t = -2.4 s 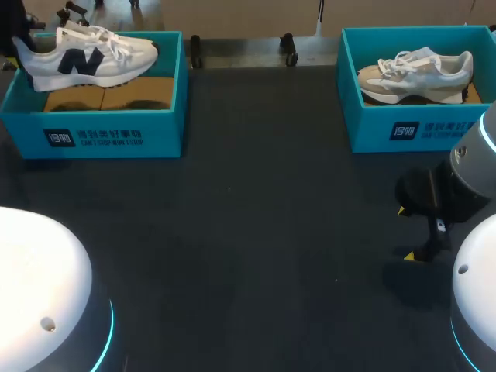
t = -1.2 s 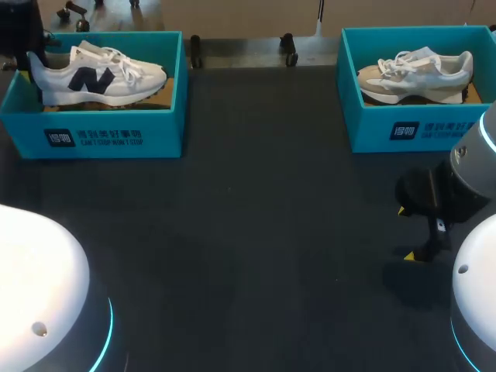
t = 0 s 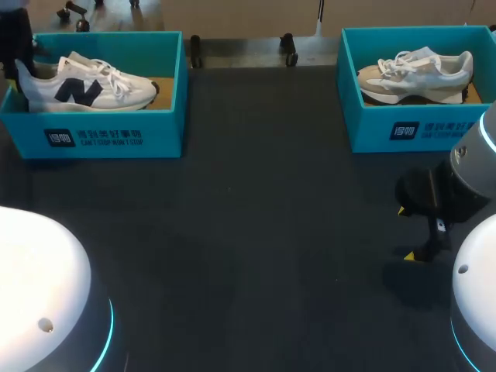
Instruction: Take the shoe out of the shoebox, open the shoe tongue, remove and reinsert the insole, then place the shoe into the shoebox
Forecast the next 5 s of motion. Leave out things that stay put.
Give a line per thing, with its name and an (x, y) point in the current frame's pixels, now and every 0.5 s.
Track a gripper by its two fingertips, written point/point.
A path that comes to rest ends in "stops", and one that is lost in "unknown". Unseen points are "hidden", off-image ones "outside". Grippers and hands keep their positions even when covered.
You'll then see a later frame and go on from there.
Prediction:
white sneaker with black N logo: (86, 84) (85, 89) (88, 93) (94, 101) (97, 105) (100, 110) (101, 111) stops
robot's left gripper: (28, 90)/(20, 89) (26, 97)/(18, 96) (30, 103)/(22, 102) (38, 110)/(30, 110) (43, 118)/(36, 118) (47, 122)/(40, 122) (47, 122)/(40, 122) (51, 119)/(40, 118) (54, 119)/(38, 118) (60, 113)/(31, 112) (59, 101)/(23, 101)

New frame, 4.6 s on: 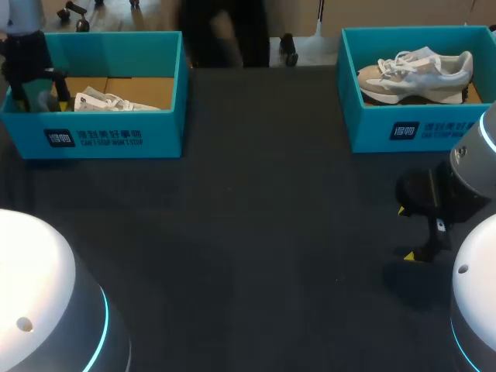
robot's left gripper: (62, 111)/(29, 110) (56, 96)/(20, 97) (36, 84)/outside (23, 85)/outside stops
robot's right gripper: (409, 258)/(404, 218) (409, 258)/(404, 218) (409, 258)/(404, 218) (409, 258)/(404, 218) (414, 216)/(414, 180) (422, 144)/(439, 119) (422, 140)/(441, 116) (441, 83)/(476, 72) (442, 73)/(482, 66) (451, 55)/(491, 50) (451, 47)/(490, 43)

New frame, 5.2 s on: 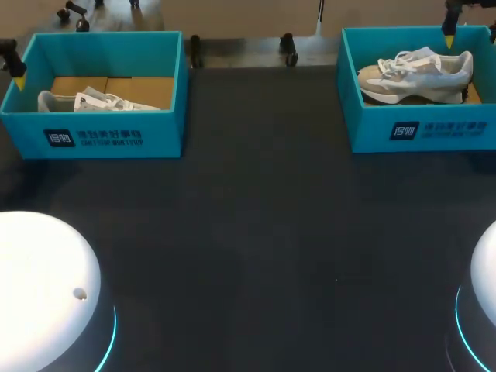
robot's right gripper: (451, 46)/(490, 43) (459, 44)/outside (456, 46)/(493, 43) (451, 53)/(487, 49) (452, 57)/(486, 54) (451, 65)/(482, 62) (454, 68)/(479, 65) (457, 75)/(479, 73) (455, 79)/(477, 78) (455, 79)/(470, 78) (451, 80)/(475, 79)

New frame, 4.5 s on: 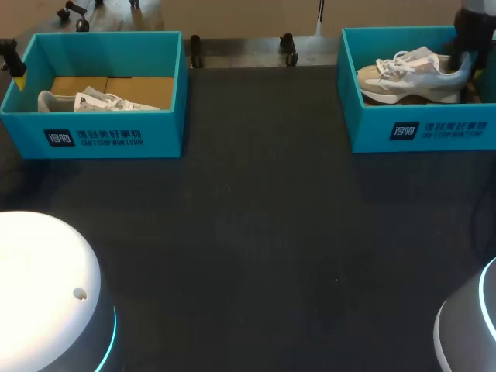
white and beige sneaker: (415, 77) (415, 77) (415, 77) (416, 69) (421, 51) (426, 33) (432, 18) (441, 3) (427, 9) (412, 26) (394, 48)
robot's right gripper: (455, 79)/(470, 78) (451, 80)/(475, 79) (455, 84)/(470, 84) (460, 75)/(466, 75) (473, 54)/(479, 54) (485, 29)/(492, 28) (488, 23)/(494, 23) outside outside (493, 15)/outside (455, 56)/(463, 55)

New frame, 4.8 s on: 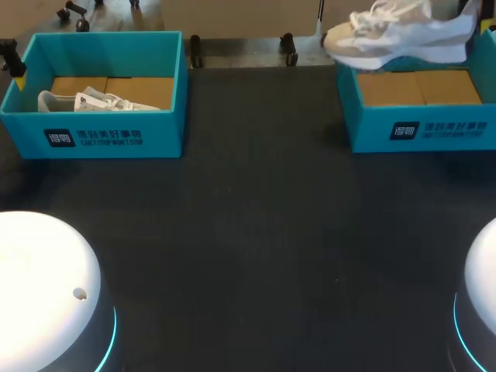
white and beige sneaker: (402, 36) (381, 65) (361, 94) (341, 121) (328, 141) (315, 160) (300, 185) (284, 210) (271, 227) (261, 240) (257, 246)
robot's right gripper: (469, 35)/(477, 34) (449, 69)/(457, 69) (449, 74)/(457, 74) (407, 128)/(415, 128) (398, 146)/(406, 145) (386, 164)/(394, 164) (356, 208)/(365, 208) (354, 211)/(363, 211) (338, 228)/(346, 228) (329, 240)/(337, 240) (328, 245)/(335, 245)

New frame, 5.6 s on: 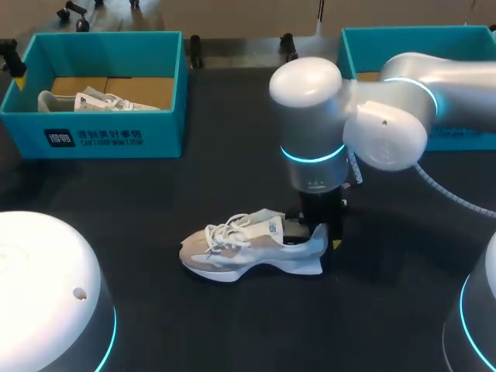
robot's right gripper: (324, 247)/(332, 246) (311, 246)/(335, 245) (301, 228)/(344, 222) (321, 223)/(359, 211) (354, 229)/(376, 207) (373, 239)/(376, 208) (382, 249)/(382, 213) (386, 256)/(386, 220) (381, 252)/(380, 218) (388, 257)/(385, 223) (386, 255)/(384, 221)

